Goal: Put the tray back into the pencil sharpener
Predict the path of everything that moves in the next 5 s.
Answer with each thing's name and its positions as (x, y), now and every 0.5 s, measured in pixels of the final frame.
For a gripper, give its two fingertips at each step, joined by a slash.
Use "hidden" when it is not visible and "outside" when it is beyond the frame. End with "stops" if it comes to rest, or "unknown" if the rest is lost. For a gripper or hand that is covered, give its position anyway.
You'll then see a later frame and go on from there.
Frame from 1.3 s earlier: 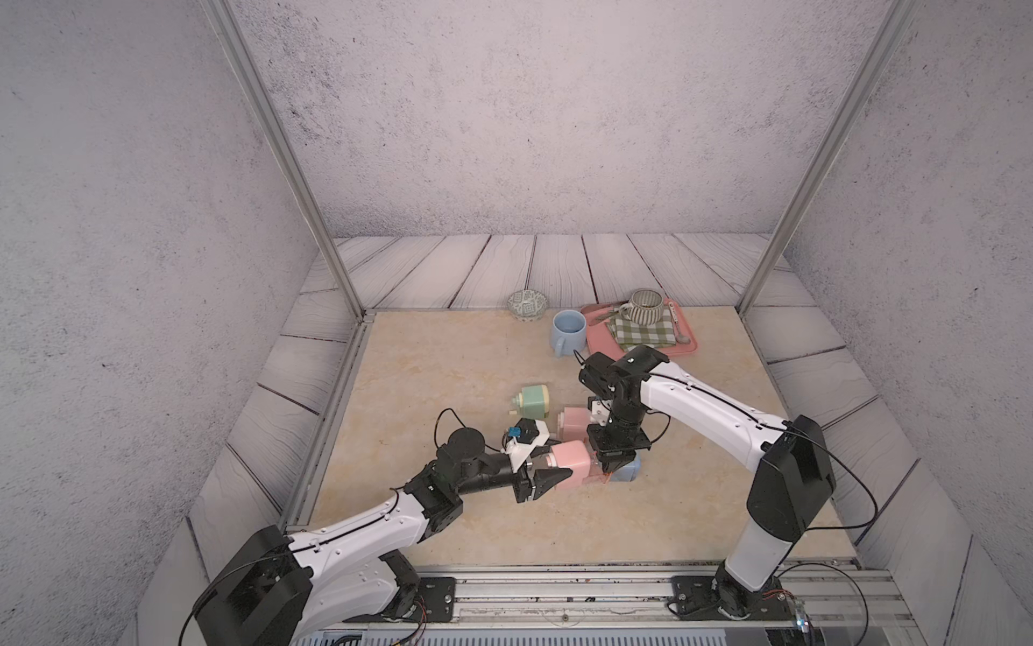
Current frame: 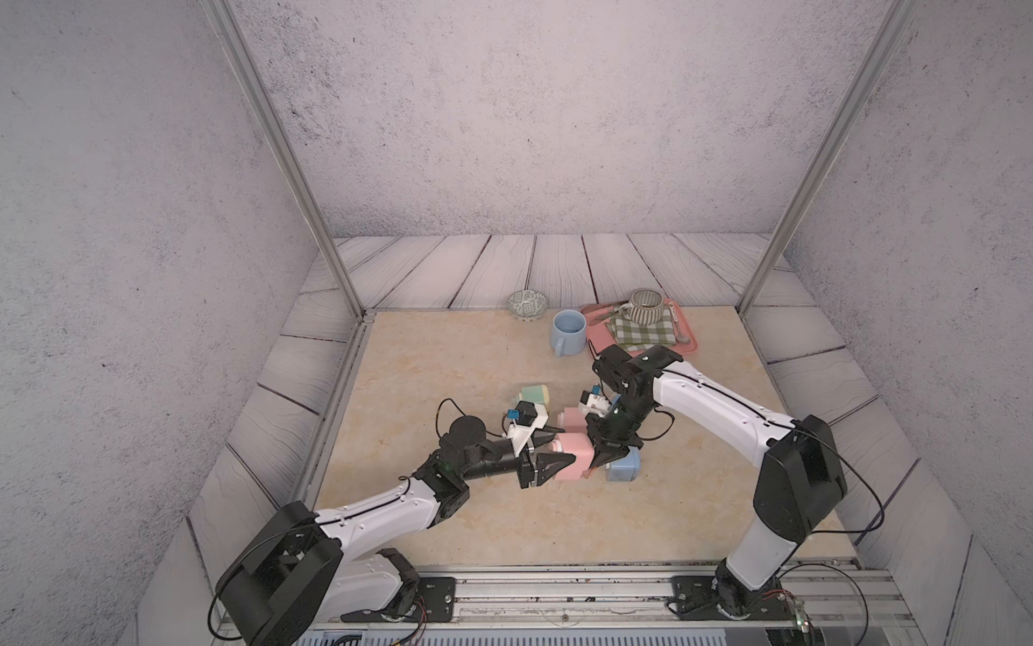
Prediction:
pink pencil sharpener: (570, 454) (566, 450) (562, 447) (560, 448) (562, 456) (564, 462) (569, 463) (571, 464) (565, 465) (556, 469) (557, 472)
robot's left gripper: (566, 434)/(575, 456) (558, 439)/(568, 462) (555, 429)/(567, 451) (552, 425)/(565, 447) (557, 435)/(566, 461) (560, 441)/(568, 467) (566, 441)/(572, 469) (567, 439)/(574, 467) (501, 421)/(531, 466) (444, 420)/(488, 436) (439, 419)/(485, 431)
robot's right gripper: (584, 466)/(590, 466) (602, 457)/(608, 459) (578, 456)/(583, 458) (598, 429)/(609, 433) (607, 466)/(610, 433) (591, 487)/(585, 450) (583, 481)/(578, 444) (580, 479)/(575, 452) (575, 481)/(575, 455) (562, 481)/(565, 458) (562, 487)/(566, 453)

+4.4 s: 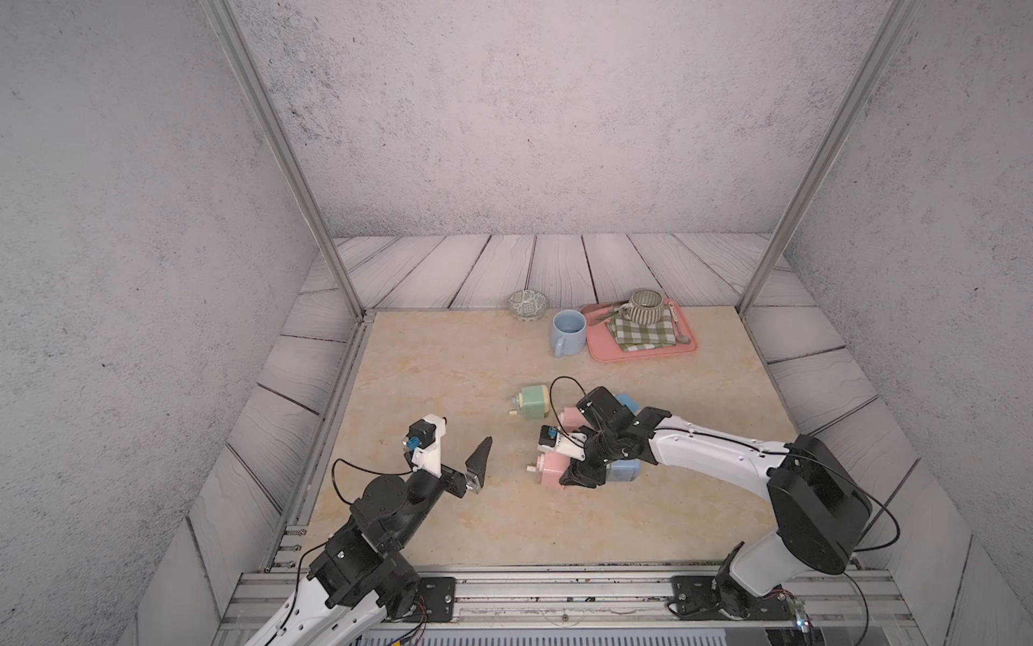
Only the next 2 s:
robot's left gripper: (447, 421)/(490, 438) (441, 419)/(486, 432) (423, 412)/(468, 418) (381, 413)/(423, 412) (393, 396)/(434, 396)
robot's right gripper: (562, 481)/(565, 457) (563, 486)/(566, 457) (575, 429)/(596, 390) (687, 399)/(730, 402) (675, 401)/(714, 404)

